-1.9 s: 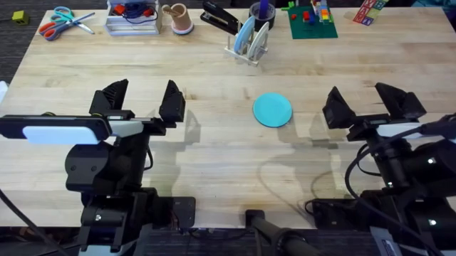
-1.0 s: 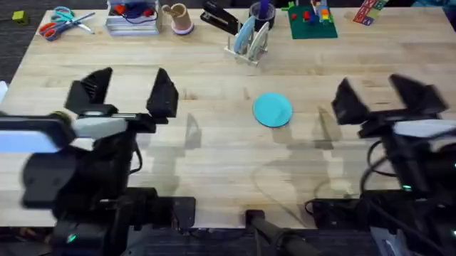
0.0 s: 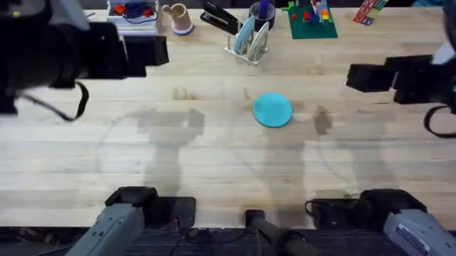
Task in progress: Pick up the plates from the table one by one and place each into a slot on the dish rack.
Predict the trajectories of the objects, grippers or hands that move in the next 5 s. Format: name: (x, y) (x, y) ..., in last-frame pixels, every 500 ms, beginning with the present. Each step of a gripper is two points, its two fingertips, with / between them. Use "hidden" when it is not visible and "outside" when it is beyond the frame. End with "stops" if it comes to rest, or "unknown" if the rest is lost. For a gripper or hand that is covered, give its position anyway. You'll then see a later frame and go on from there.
robot's left gripper: (102, 48)/(153, 48) (123, 56)/(166, 54) (146, 66)/(160, 65) (184, 65)/(184, 65) (221, 61)/(221, 61) (253, 80)/(253, 80) (263, 95)/(263, 95) (262, 103)/(262, 103) (265, 105)/(265, 105) stops
robot's right gripper: (356, 72)/(401, 71) (344, 80)/(386, 79) (344, 83)/(385, 82) (344, 83)/(385, 82) (344, 83)/(385, 82) (344, 83)/(385, 82) (344, 83)/(385, 82) (344, 83)/(385, 82) (344, 83)/(385, 82) (344, 83)/(385, 82) (338, 84)/(377, 82)

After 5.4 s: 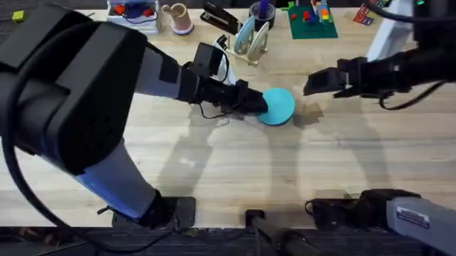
teal plate: (275, 106) (275, 106) (275, 106) (277, 104) (279, 103) (295, 81) (316, 49) (319, 32) (322, 16) (330, 18) (326, 11)
robot's left gripper: (266, 108)/(266, 108) (266, 108)/(266, 108) (266, 108)/(266, 108) (266, 108)/(266, 108) (265, 108)/(265, 108) (244, 99)/(244, 99) (212, 91)/(212, 91) (195, 61)/(195, 61) (172, 51)/(214, 58) stops
robot's right gripper: (308, 92)/(336, 95) (287, 94)/(308, 101) (276, 99)/(294, 107) (279, 103)/(283, 104) (282, 102)/(282, 102) (303, 76)/(303, 76) (328, 43)/(328, 43) (333, 8)/(333, 8) (335, 5)/(335, 5) (343, 12)/(343, 12) (342, 8)/(342, 8)

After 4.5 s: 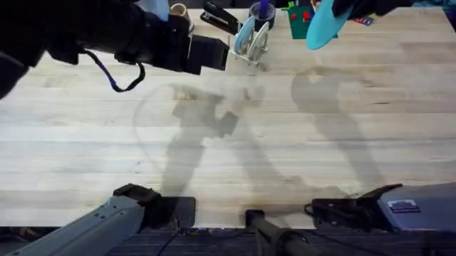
teal plate: (330, 18) (326, 11) (317, 4) (311, 0) hidden hidden hidden hidden (255, 21) (254, 26) (254, 31)
robot's right gripper: (343, 12)/(343, 12) (342, 8)/(342, 8) outside outside outside outside outside outside (272, 3)/(272, 3) (267, 9)/(267, 9) (267, 14)/(267, 14)

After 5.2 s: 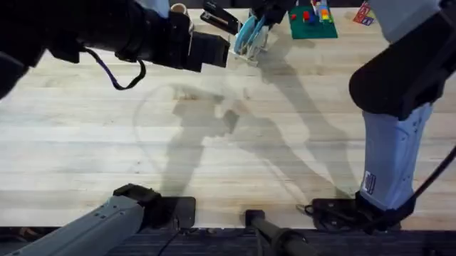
robot's left gripper: (173, 47)/(215, 55) (173, 47)/(215, 55) (173, 47)/(215, 55) (173, 45)/(215, 52) (173, 44)/(215, 51) (173, 44)/(215, 51) (173, 44)/(215, 51) (173, 44)/(215, 51) (173, 44)/(215, 51) (165, 42)/(209, 50) (165, 42)/(208, 49)
robot's right gripper: (265, 19)/(266, 20) (263, 18)/(263, 18) (263, 20)/(263, 20) (262, 23)/(262, 24) (261, 23)/(262, 24) (258, 22)/(264, 25) (263, 20)/(270, 23) (267, 5)/(287, 13) (263, 5)/(302, 12) (251, 12)/(290, 15) (277, 35)/(321, 35)

